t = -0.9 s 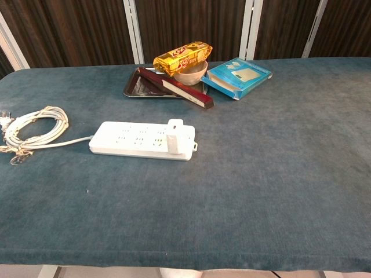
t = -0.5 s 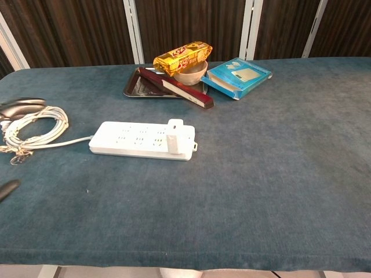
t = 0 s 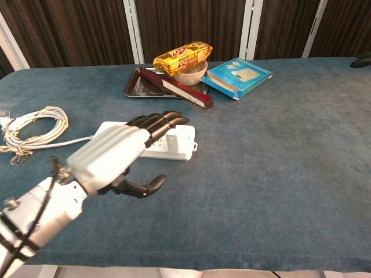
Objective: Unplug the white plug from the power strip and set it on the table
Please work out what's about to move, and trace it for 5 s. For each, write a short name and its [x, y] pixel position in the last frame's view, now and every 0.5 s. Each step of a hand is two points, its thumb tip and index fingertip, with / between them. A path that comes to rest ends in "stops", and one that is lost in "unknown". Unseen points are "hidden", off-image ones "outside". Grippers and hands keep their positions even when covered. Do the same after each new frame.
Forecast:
white plug adapter: [175, 136] [175, 134] [174, 132] [175, 131] [173, 133] [171, 135] [170, 138] [170, 143] [169, 144] [166, 136] [147, 114]
white power strip: [143, 140] [143, 140] [142, 138] [143, 137] [143, 139] [141, 141] [139, 143] [139, 146] [138, 147] stops
left robot hand: [165, 177]/[188, 120] [183, 155]/[195, 110] [179, 152]/[191, 120] [178, 150]/[190, 125] [176, 152]/[189, 125] [173, 153]/[186, 127] [172, 156]/[185, 130] [172, 160]/[186, 136] [172, 160]/[185, 137] [168, 152]/[181, 131] [150, 132]/[163, 110]
right robot hand: [370, 112]/[350, 65] [370, 113]/[360, 64] [370, 118]/[349, 69] [325, 130]/[295, 82] [257, 142]/[226, 103] [223, 153]/[193, 121] [215, 164]/[184, 129] [215, 170]/[183, 135] [212, 174]/[181, 138] [209, 176]/[176, 143] [213, 154]/[180, 120]

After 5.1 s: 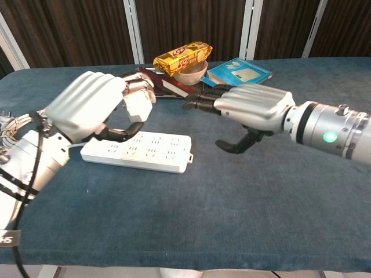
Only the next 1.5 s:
white plug adapter: [138, 105] [72, 144] [46, 166] [39, 174]
left robot hand: [141, 123]/[154, 101] [74, 160]/[89, 134] [43, 180]/[65, 135] outside
right robot hand: [216, 142]/[183, 107] [281, 110]/[243, 69] [334, 111]/[290, 69] outside

